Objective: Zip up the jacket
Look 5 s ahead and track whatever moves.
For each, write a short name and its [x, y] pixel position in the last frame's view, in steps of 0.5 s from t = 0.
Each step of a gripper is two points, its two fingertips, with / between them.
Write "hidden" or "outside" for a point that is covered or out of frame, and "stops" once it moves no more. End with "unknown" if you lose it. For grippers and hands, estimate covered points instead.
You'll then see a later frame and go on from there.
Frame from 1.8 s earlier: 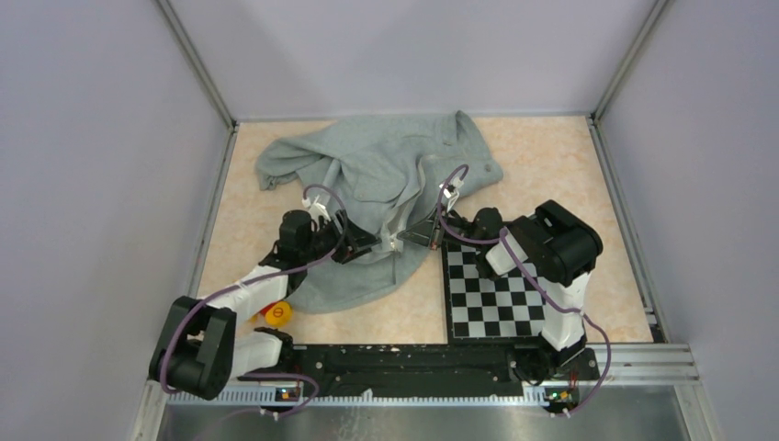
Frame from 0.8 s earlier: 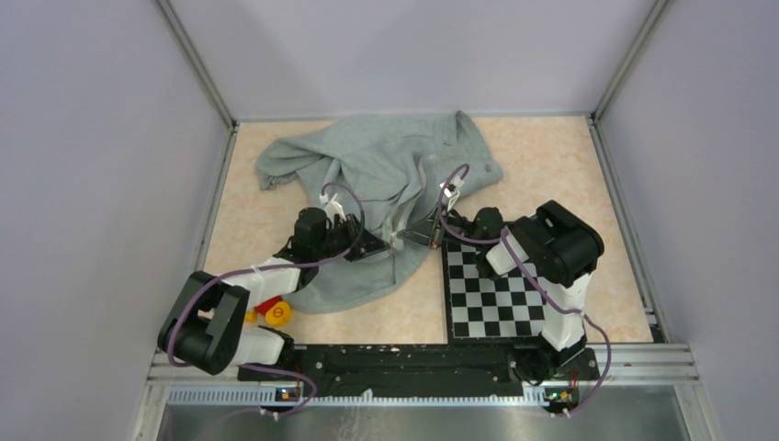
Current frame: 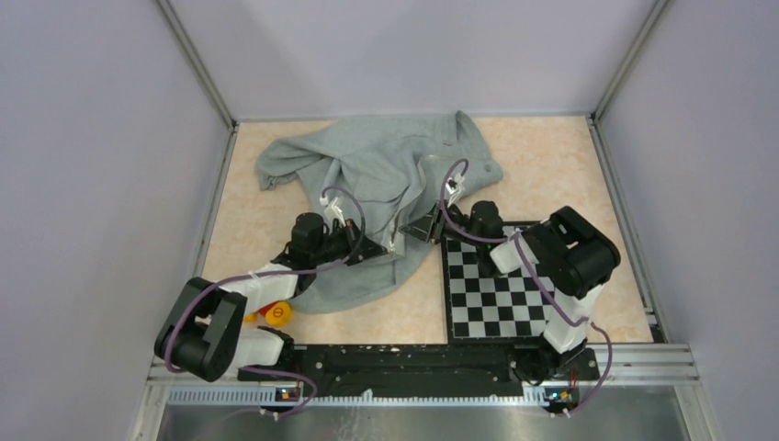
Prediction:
robot's left gripper: [387, 250]/[387, 250] [385, 259]/[385, 259] [387, 261]/[387, 261] stops
robot's right gripper: [400, 227]/[404, 226] [411, 234]/[423, 229] [399, 273]/[414, 251] [388, 278]/[400, 246] [384, 278]/[392, 254] [384, 271]/[391, 251] [387, 264]/[393, 250] [393, 264]/[396, 255] [392, 260]/[393, 258] [392, 262]/[392, 262] [390, 268]/[390, 268]

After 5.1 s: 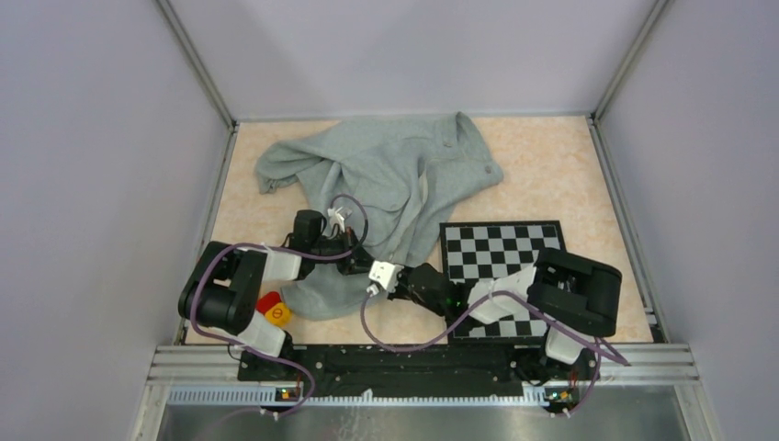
robot's left gripper: [383, 267]/[383, 267] [382, 268]/[382, 268] [382, 268]/[382, 268] [381, 269]/[381, 269] [380, 263]/[380, 263] [371, 259]/[371, 259] [363, 253]/[363, 253] [348, 247]/[348, 247] [324, 223]/[324, 223] [302, 208]/[302, 208] [277, 195]/[296, 184]
robot's right gripper: [389, 269]/[389, 269] [388, 271]/[388, 271] [387, 276]/[388, 274] [393, 270]/[393, 270] [406, 249]/[406, 249] [422, 225]/[422, 225] [453, 191]/[453, 191] [470, 153]/[470, 153] [493, 141]/[493, 141] [498, 136]/[498, 136] [492, 137]/[514, 130]

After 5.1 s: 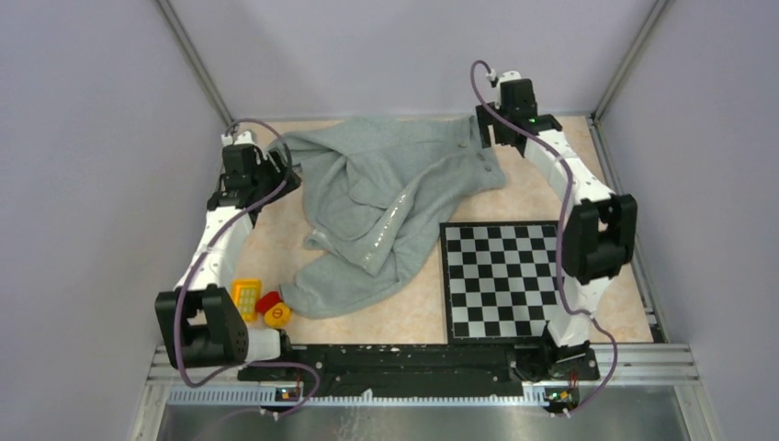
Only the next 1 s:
robot's left gripper: [279, 190]/[300, 179] [343, 141]/[366, 157] [290, 124]/[326, 171]
robot's right gripper: [488, 138]/[519, 131] [527, 122]/[570, 121] [621, 141]/[674, 140]

